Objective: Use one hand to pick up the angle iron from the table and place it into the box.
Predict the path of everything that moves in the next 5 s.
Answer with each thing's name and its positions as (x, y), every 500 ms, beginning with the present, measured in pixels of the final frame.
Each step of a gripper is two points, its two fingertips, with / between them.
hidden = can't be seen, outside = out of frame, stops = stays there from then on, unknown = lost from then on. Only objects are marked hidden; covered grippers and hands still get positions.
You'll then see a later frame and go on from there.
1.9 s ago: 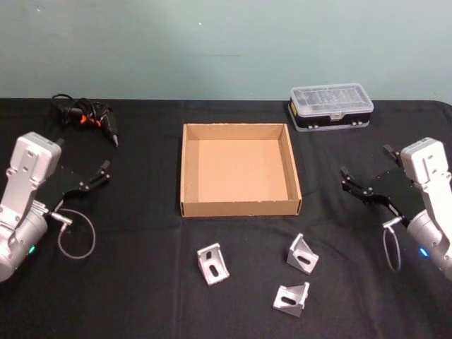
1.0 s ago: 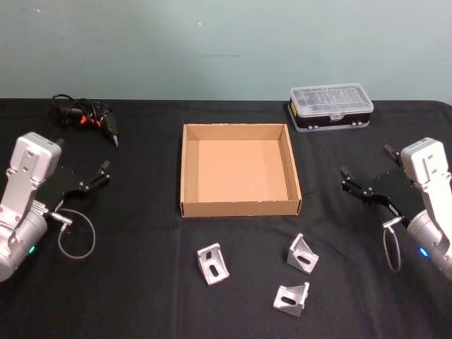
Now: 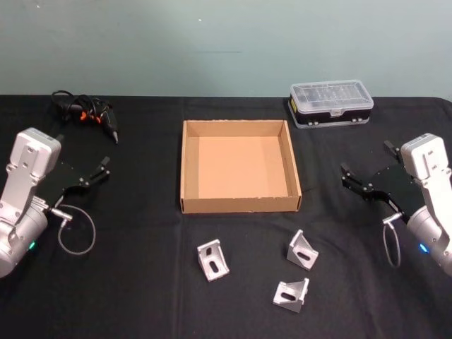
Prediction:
robot's right gripper: (345, 168)/(385, 147) (348, 166)/(389, 145) (344, 171)/(383, 147) (331, 205)/(361, 171) (330, 245)/(355, 207) (320, 285)/(340, 244) (306, 309)/(325, 266) (297, 314)/(314, 272) (290, 316)/(307, 274) (285, 321)/(303, 279) (286, 316)/(300, 284)

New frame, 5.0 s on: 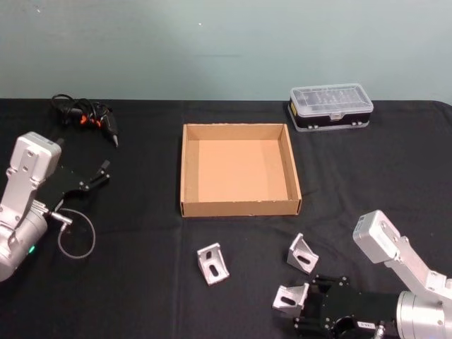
silver metal angle bracket: (290, 299) (288, 288) (289, 245) (284, 173) (269, 155) (267, 162) (265, 168) (266, 179) stops
robot's right gripper: (286, 316)/(300, 284) (288, 312)/(297, 293) (290, 253)/(301, 234) (282, 179)/(296, 163) (264, 161)/(277, 148) (254, 169)/(267, 157) (260, 175)/(272, 163) (258, 175)/(278, 157) (258, 165)/(287, 138) (272, 184)/(303, 153) (286, 231)/(316, 197)

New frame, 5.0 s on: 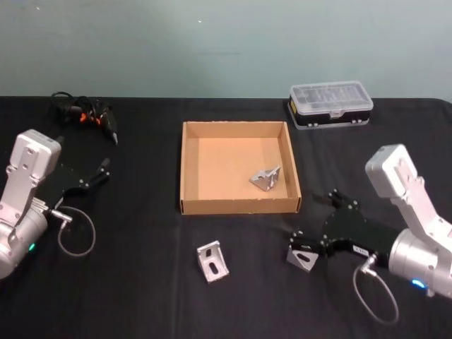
silver metal angle bracket: (302, 252) (302, 252) (302, 252) (302, 252) (302, 252) (302, 252) (302, 234) (294, 199) (260, 174) (236, 161) (231, 169)
robot's right gripper: (286, 231)/(316, 197) (291, 256)/(320, 224) (285, 260)/(314, 229) (274, 255)/(302, 225) (272, 255)/(299, 226) (276, 249)/(292, 232) (277, 247)/(290, 233) (270, 198)/(284, 183) (229, 166)/(243, 151) (214, 162)/(227, 149) (211, 168)/(223, 156)

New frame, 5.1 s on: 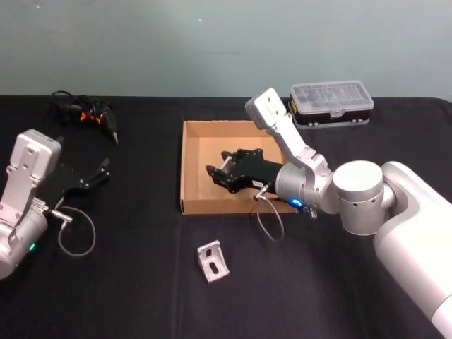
silver metal angle bracket: (231, 170) (235, 182) stops
robot's right gripper: (211, 169)/(223, 157) (214, 173)/(228, 159) (214, 169)/(242, 143) (226, 173)/(255, 143) (216, 217)/(244, 180) (207, 251)/(235, 214) (201, 260)/(229, 225) (193, 262)/(222, 228) (191, 261)/(219, 228) (189, 262)/(215, 231) (192, 254)/(206, 237)

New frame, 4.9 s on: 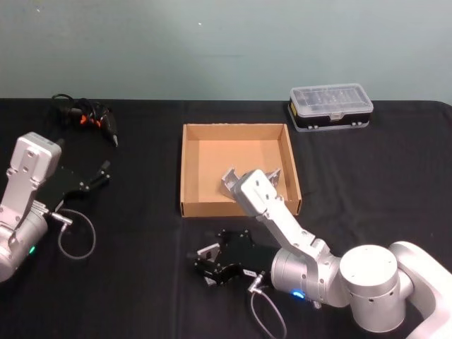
silver metal angle bracket: (213, 264) (211, 265) (222, 234) (255, 186) (271, 155) (263, 145) (258, 148) (253, 147) (251, 150) (252, 154) (252, 154)
robot's right gripper: (191, 255)/(208, 235) (191, 255)/(203, 240) (199, 228)/(212, 214) (239, 175)/(253, 160) (255, 143)/(269, 130) (249, 134)/(262, 123) (244, 135)/(257, 125) (239, 134)/(251, 124) (237, 139)/(249, 130) (232, 142)/(254, 126) (229, 134)/(261, 110)

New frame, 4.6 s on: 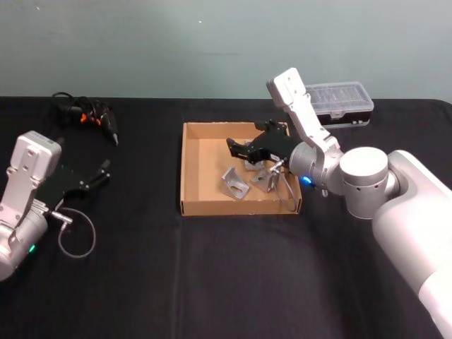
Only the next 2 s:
robot's right gripper: (231, 141)/(255, 123) (232, 131)/(265, 107) (270, 130)/(309, 102) (311, 147)/(353, 121) (312, 150)/(354, 124)

